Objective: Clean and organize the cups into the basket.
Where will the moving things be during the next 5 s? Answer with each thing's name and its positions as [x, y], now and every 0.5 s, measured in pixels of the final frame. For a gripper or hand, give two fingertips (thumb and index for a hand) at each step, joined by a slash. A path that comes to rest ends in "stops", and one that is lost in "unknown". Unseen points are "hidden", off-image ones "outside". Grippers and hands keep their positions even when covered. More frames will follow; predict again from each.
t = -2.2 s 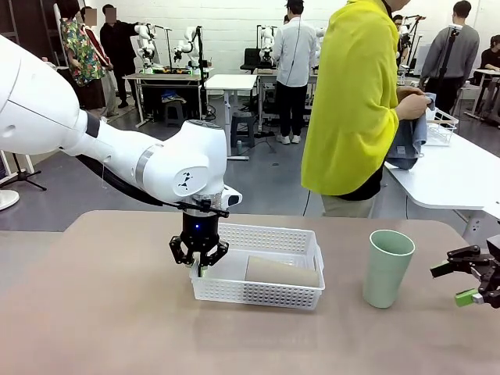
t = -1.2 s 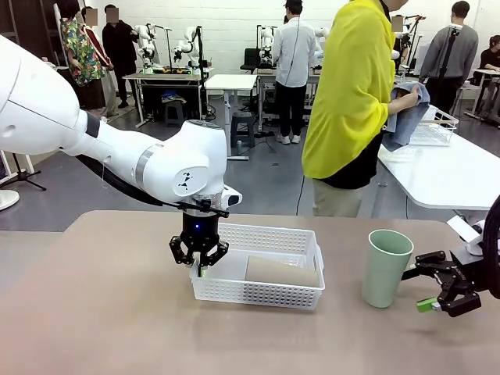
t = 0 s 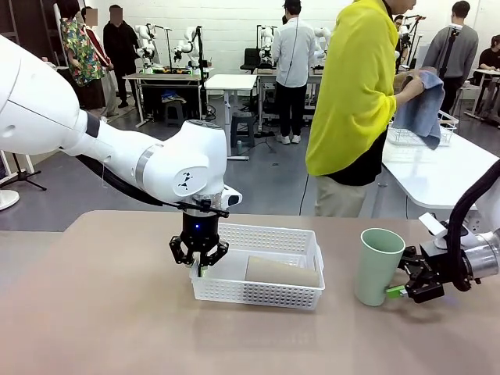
mint green cup: [378, 266] [381, 258] [384, 249] [376, 230] [362, 204] [347, 179] [316, 200] [296, 221] [292, 226] [291, 226] [283, 228]
blue cloth: [420, 108] [422, 106] [424, 105] [425, 103] [425, 102] [426, 100] hidden [424, 109] [425, 114] [427, 121] [429, 123]
hand on the left: [416, 77]/[423, 80] [421, 79]/[429, 83] [426, 82]/[434, 87] [424, 85]/[433, 90] [418, 88]/[428, 93] [412, 91]/[422, 96] outside outside outside outside outside
robot's right gripper: [374, 269]/[386, 293] [364, 279]/[366, 283] [365, 265]/[375, 287] [392, 199]/[399, 216] [389, 207]/[396, 225] [343, 191]/[350, 207] [320, 211]/[324, 223] [302, 231]/[305, 244] [300, 232]/[303, 246] [300, 232]/[303, 246] [291, 234]/[294, 249]

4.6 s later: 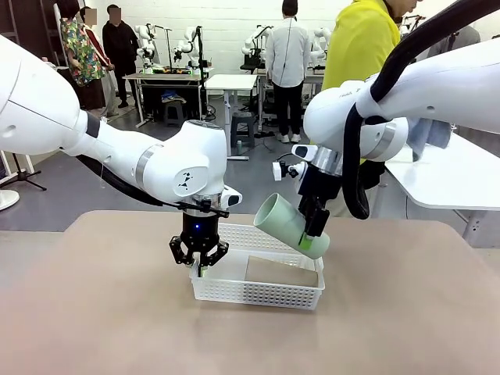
mint green cup: [291, 227] [281, 228] [280, 237] [274, 253] stops
brown cup: hidden hidden hidden hidden hidden hidden [409, 91] [408, 104] [411, 109] [422, 174] [399, 240]
blue cloth: [427, 122] [429, 123] [409, 123] [406, 117] [405, 111] [414, 113] [416, 120] [412, 124] stops
hand on the left: outside outside outside outside outside outside [433, 79]/[445, 84] [435, 80]/[446, 85] [433, 89]/[441, 95] [424, 165]/[442, 163] [393, 221]/[418, 214]
hand on the right: outside outside outside outside outside outside outside [416, 80]/[424, 74] [411, 88]/[418, 84] [419, 95]/[426, 98] [422, 97]/[430, 103]
robot's right gripper: [299, 233]/[303, 247] [289, 233]/[293, 248] [288, 241]/[292, 258] [286, 241]/[290, 259] [285, 230]/[291, 248] [351, 203]/[361, 227] [436, 236]/[449, 262] [453, 234]/[469, 260] stops

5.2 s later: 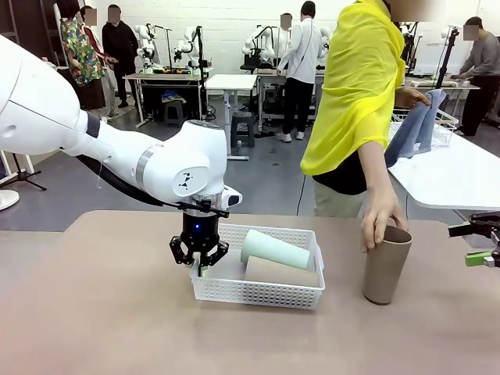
brown cup: [386, 266] [386, 266] [386, 266] [386, 266] [386, 266] [385, 266] [382, 264] [381, 264] [383, 256] [402, 214] [421, 177]
blue cloth: [414, 128] [414, 124] [406, 121] [396, 119] [396, 120] [393, 120] [393, 120] [400, 124] [407, 125] [424, 116] [455, 109]
hand on the left: [379, 241]/[406, 233] [426, 163]/[444, 161] [428, 114]/[439, 117] [406, 91]/[413, 97] [407, 94]/[415, 100] [405, 95]/[412, 100] [406, 92]/[412, 96] [416, 89]/[421, 93] [430, 87]/[435, 92] [461, 88]/[467, 92] [484, 90]/[490, 94]
hand on the right: [423, 98]/[430, 104] [421, 95]/[428, 101] [410, 92]/[417, 96] [396, 89]/[403, 91] [396, 90]/[403, 93] [394, 90]/[401, 93] [392, 88]/[399, 91] [403, 81]/[410, 84] [413, 75]/[421, 78] [424, 78]/[433, 74] [442, 80]/[451, 77]
robot's right gripper: [450, 233]/[466, 259] [449, 235]/[465, 261] [427, 264]/[442, 293] [411, 274]/[423, 303] [396, 270]/[407, 298] [392, 266]/[402, 293] [380, 263]/[389, 288] [368, 266]/[374, 281] [366, 263]/[374, 280] [388, 207]/[399, 224] [404, 185]/[416, 201]

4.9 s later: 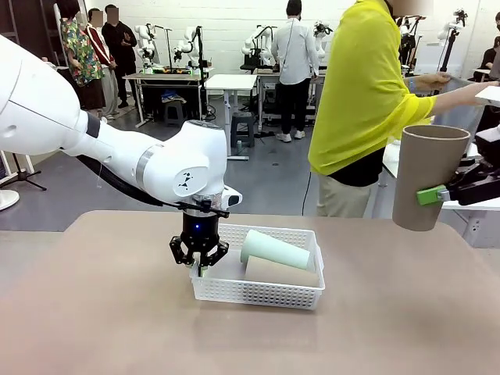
brown cup: [427, 177] [400, 178] [369, 186] [334, 204] [305, 220] [305, 220] [298, 224] [288, 233] [280, 239] stops
blue cloth: [455, 109] hidden hidden hidden [448, 166] [448, 163] [449, 163] [451, 165] stops
hand on the left: [492, 83]/[498, 86] [449, 119]/[454, 125] [435, 146]/[440, 153] [464, 159]/[471, 165] [483, 166]/[488, 171] [456, 149]/[452, 153] [449, 148]/[445, 152] [455, 157]/[457, 163] [452, 167]/[458, 173] [414, 180]/[413, 184] [375, 193]/[368, 195]
robot's right gripper: [406, 183]/[418, 198] [398, 190]/[411, 206] [326, 189]/[333, 203] [322, 221]/[324, 238] [309, 221]/[309, 240] [309, 222]/[310, 241] [302, 223]/[305, 245] [289, 234]/[290, 255] [285, 236]/[286, 258] [286, 236]/[286, 257] [284, 234]/[283, 255]

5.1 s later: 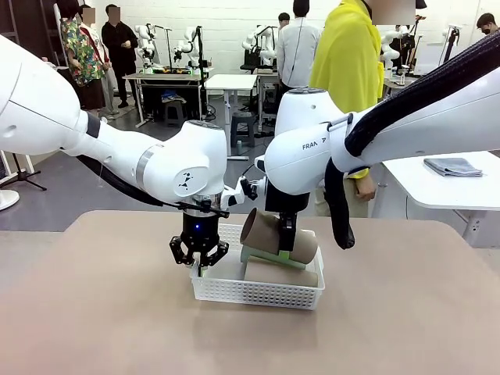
brown cup: [278, 237] [280, 239] [282, 241] [284, 243] stops
hand on the left: [367, 195]/[359, 197] [372, 201]/[364, 201] [377, 207]/[369, 206] [381, 213]/[374, 210] stops
robot's right gripper: [284, 235]/[283, 256] [286, 233]/[284, 254] [287, 237]/[286, 259] [289, 239]/[287, 263] [289, 237]/[287, 262] [319, 209]/[314, 233] [411, 218]/[419, 248] [436, 223]/[445, 252] [435, 224]/[445, 254] [436, 224]/[445, 254] [470, 235]/[478, 255]

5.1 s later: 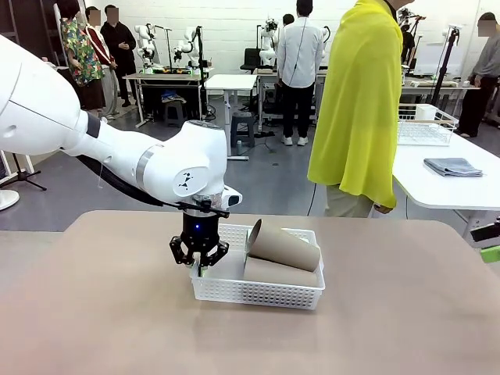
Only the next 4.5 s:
white plastic basket: [258, 267] [258, 267] [258, 267] [247, 263] [218, 256] [190, 252] [159, 248] [142, 248] [136, 247] [111, 240]
beige cup: [279, 277] [279, 277] [279, 277] [268, 273] [241, 268] [213, 263] [182, 259] [166, 258] [159, 259] [130, 253]
mint green cup: [278, 250] [278, 250] [278, 250] [269, 247] [255, 243] hidden hidden hidden hidden hidden
brown cup: [283, 245] [283, 245] [283, 245] [273, 243] [248, 238] [220, 234] [191, 231] [174, 230] [169, 232] [144, 227]
robot's left gripper: [199, 276]/[197, 276] [199, 276]/[197, 276] [199, 276]/[197, 276] [194, 270]/[192, 270] [157, 258]/[155, 257] [133, 256]/[130, 256] [96, 253]/[94, 252] [75, 254]/[72, 254] [80, 255]/[77, 255] [51, 239]/[49, 238]
robot's right gripper: [475, 239]/[484, 256] outside outside outside outside outside stops

